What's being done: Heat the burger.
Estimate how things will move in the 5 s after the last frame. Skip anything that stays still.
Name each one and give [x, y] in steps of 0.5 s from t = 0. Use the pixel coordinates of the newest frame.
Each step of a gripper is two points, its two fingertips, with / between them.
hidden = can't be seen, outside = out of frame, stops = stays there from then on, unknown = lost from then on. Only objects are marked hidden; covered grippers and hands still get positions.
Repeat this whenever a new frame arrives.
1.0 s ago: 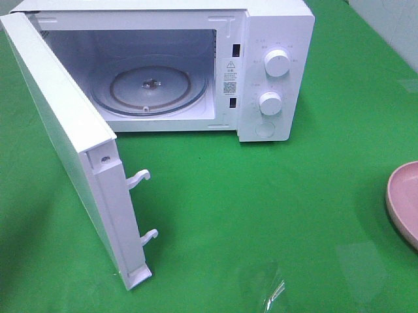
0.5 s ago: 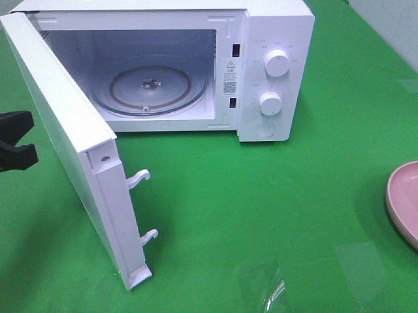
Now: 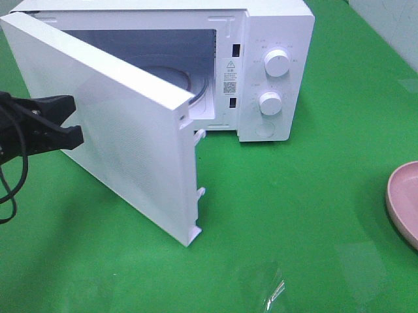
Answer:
white microwave door: [106, 125] [133, 92] [133, 83] [133, 80] stops
black robot gripper: [74, 103]/[82, 136] [120, 91]/[132, 121] [140, 69]/[156, 91] [176, 66]/[192, 89] [200, 86]/[209, 110] [211, 115]/[211, 140] [220, 139]/[212, 164] outside outside outside outside

